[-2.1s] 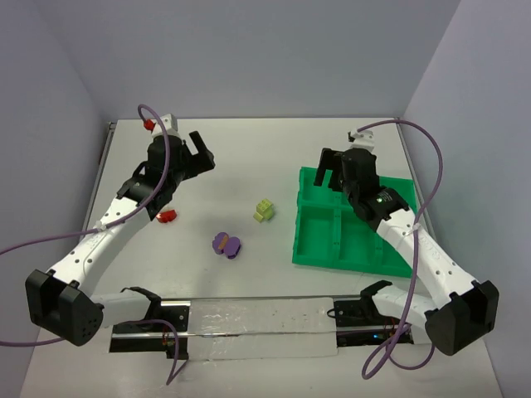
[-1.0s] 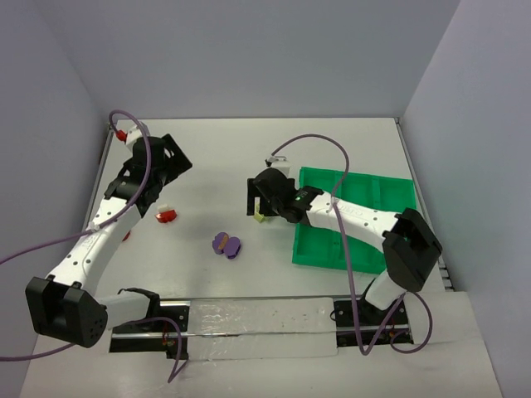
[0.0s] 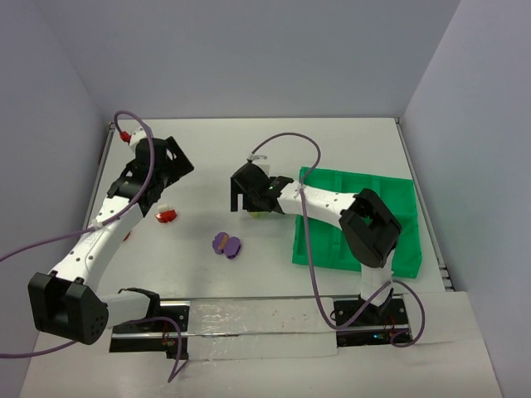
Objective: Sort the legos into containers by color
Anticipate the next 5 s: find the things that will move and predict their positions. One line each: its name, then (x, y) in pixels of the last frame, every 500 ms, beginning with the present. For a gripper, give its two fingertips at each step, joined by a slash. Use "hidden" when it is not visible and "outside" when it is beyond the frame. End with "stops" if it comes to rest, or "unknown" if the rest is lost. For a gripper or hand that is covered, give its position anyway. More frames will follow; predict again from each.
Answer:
lime square lego brick: hidden hidden hidden hidden hidden (237, 190) (240, 188) (243, 186) (245, 183) stops
lime rectangular lego brick: (256, 212) (252, 210) (249, 206) (247, 206) (246, 206) (239, 203) (236, 201) (238, 200) (239, 197) (242, 197) (243, 201)
robot's left gripper: (162, 177)/(187, 162) (167, 177)/(192, 163) (168, 175)/(193, 162) (168, 175)/(193, 162) (169, 176)/(194, 163) (159, 175)/(182, 160) (173, 179)/(192, 168) (205, 192)/(219, 185) (213, 188)/(225, 184) (215, 175)/(233, 185) (223, 182)/(242, 194)
robot's right gripper: (236, 206)/(262, 205) (234, 205)/(259, 202) (230, 196)/(250, 193) (235, 200)/(253, 196) (240, 199)/(249, 197) (236, 201)/(245, 199) (239, 187)/(246, 188) (242, 188)/(248, 190) (247, 185)/(252, 187) stops

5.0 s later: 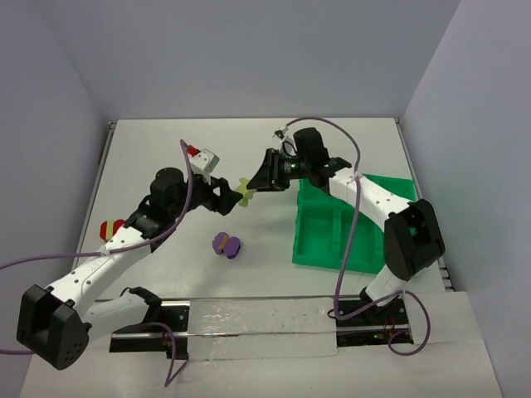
lime square lego brick: (247, 185) (246, 184) (244, 185) (241, 187) (252, 182) (281, 181) (315, 192) (315, 205) (312, 212) (312, 223) (314, 230)
lime rectangular lego brick: (243, 201) (242, 199) (239, 199) (236, 202) (235, 201) (233, 199) (232, 197) (234, 190) stops
lime sloped lego brick: (244, 193) (243, 192) (240, 192) (237, 194) (236, 193) (233, 191) (232, 189) (233, 182) stops
robot's left gripper: (223, 182)/(242, 194) (227, 184)/(245, 198) (230, 186)/(246, 198) (235, 189)/(242, 194) (232, 188)/(239, 192) (227, 185)/(234, 189) (227, 184)/(234, 187) (227, 177)/(235, 179) stops
robot's right gripper: (248, 186)/(254, 188) (246, 185)/(251, 188) (243, 187)/(248, 189) (240, 189)/(246, 190) (243, 184)/(248, 186) (293, 172)/(302, 175) (319, 192)/(328, 194) (313, 210)/(322, 211) (310, 217)/(319, 218) (308, 223)/(322, 224) (294, 199)/(309, 200)

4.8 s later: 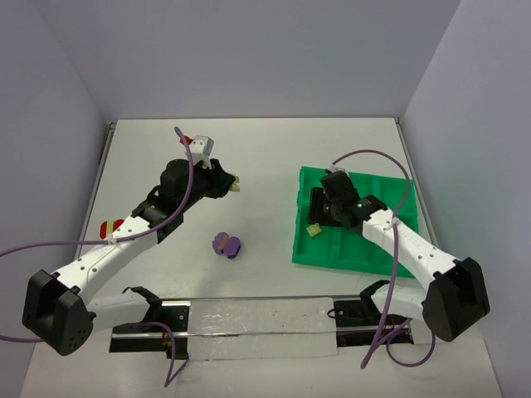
lime rectangular lego brick: (234, 187) (236, 184) (236, 182) (236, 181) hidden hidden hidden (236, 192) (258, 197) (294, 212) (311, 233)
lime sloped lego brick: (233, 180) (234, 177) (235, 175) (234, 175) (232, 172) (231, 173) (231, 175) (232, 174) (234, 174) (239, 175) (245, 176)
robot's left gripper: (226, 175)/(234, 177) (227, 174)/(234, 175) (226, 174)/(233, 172) (225, 173)/(233, 171) (224, 172)/(232, 169) (222, 172)/(230, 170) (222, 174)/(229, 172) (223, 173)/(231, 171) (222, 172)/(230, 170) (229, 169)/(237, 167) (236, 169)/(244, 168)
robot's right gripper: (307, 218)/(323, 220) (267, 192)/(280, 189) (242, 191)/(260, 186) (233, 187)/(250, 185) (228, 183)/(238, 183) (229, 183)/(236, 183) (228, 186)/(235, 186) (233, 192)/(240, 192) (274, 191)/(283, 190) (314, 221)/(324, 221) (308, 223)/(324, 223)

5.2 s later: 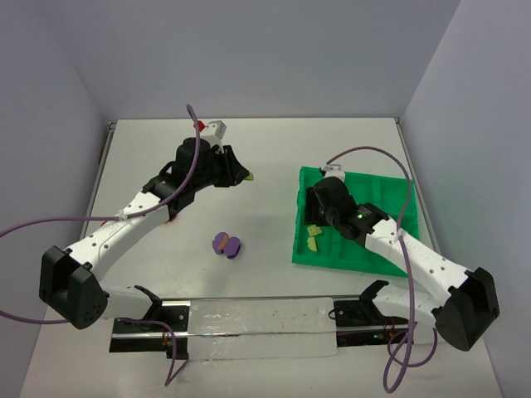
lime sloped lego brick: (248, 177) (261, 181) (268, 187) (267, 187) hidden (267, 184) (302, 202) (313, 213) hidden hidden hidden
robot's left gripper: (240, 172)/(248, 172) (254, 177)/(260, 178) (261, 180)/(266, 182) (262, 182)/(267, 184) (261, 181)/(266, 182) (247, 172)/(266, 175) (200, 166)/(221, 156) (201, 170)/(222, 160) (182, 184)/(205, 172) (165, 187)/(188, 173) (169, 189)/(191, 175)
robot's right gripper: (305, 213)/(322, 213) (279, 198)/(298, 191) (270, 201)/(287, 186) (267, 193)/(279, 183) (263, 191)/(268, 187) (267, 190)/(273, 186) (307, 212)/(313, 212) (304, 223)/(327, 223) (264, 214)/(287, 207) (229, 247)/(248, 229) (229, 260)/(243, 238)

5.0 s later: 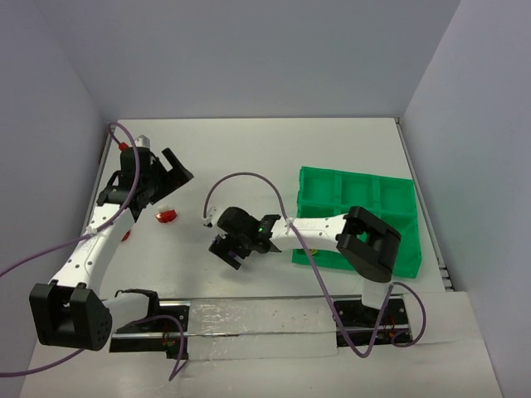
purple rounded lego brick: hidden hidden (245, 221) (245, 221) (245, 220) (247, 216) (251, 213) (259, 210) hidden hidden hidden
purple lego with orange plate: hidden hidden (236, 212) (236, 212) (236, 212) (239, 208) (239, 201) (231, 185) (228, 174) stops
robot's left gripper: (169, 189)/(191, 175) (171, 189)/(192, 175) (189, 197)/(208, 184) (218, 204)/(232, 190) (228, 208)/(239, 198) (234, 210)/(242, 202) (237, 205)/(241, 201) (231, 192)/(235, 187) (222, 175)/(225, 170) stops
robot's right gripper: (229, 260)/(243, 238) (225, 257)/(234, 240) (240, 238)/(253, 225) (239, 228)/(253, 216) (240, 227)/(254, 215) (241, 223)/(256, 212) (244, 219)/(259, 208) (249, 213)/(265, 203) (271, 214)/(288, 206) (325, 179)/(345, 182) (332, 184)/(352, 188)

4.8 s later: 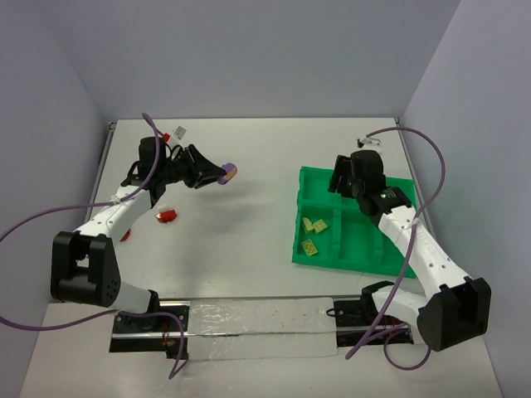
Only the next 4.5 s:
purple rounded lego brick: hidden hidden (358, 235) (350, 229) stops
purple lego with orange plate: (227, 173) (225, 176) (222, 169) (230, 172) (237, 180) (239, 174) (241, 176) (241, 177) (238, 180) (239, 181)
robot's left gripper: (221, 176)/(225, 171) (219, 179)/(223, 174) (215, 172)/(220, 167) (223, 174)/(228, 170) (233, 181)/(235, 177) (234, 176)/(235, 173) (236, 178)/(237, 175) (237, 179)/(238, 176) (236, 177)/(241, 171) (238, 173)/(239, 172)
robot's right gripper: (332, 181)/(352, 185) (345, 199)/(365, 207) (346, 212)/(371, 226) (271, 184)/(293, 184) (252, 179)/(265, 181) (246, 178)/(251, 181) (244, 178)/(248, 179) stops

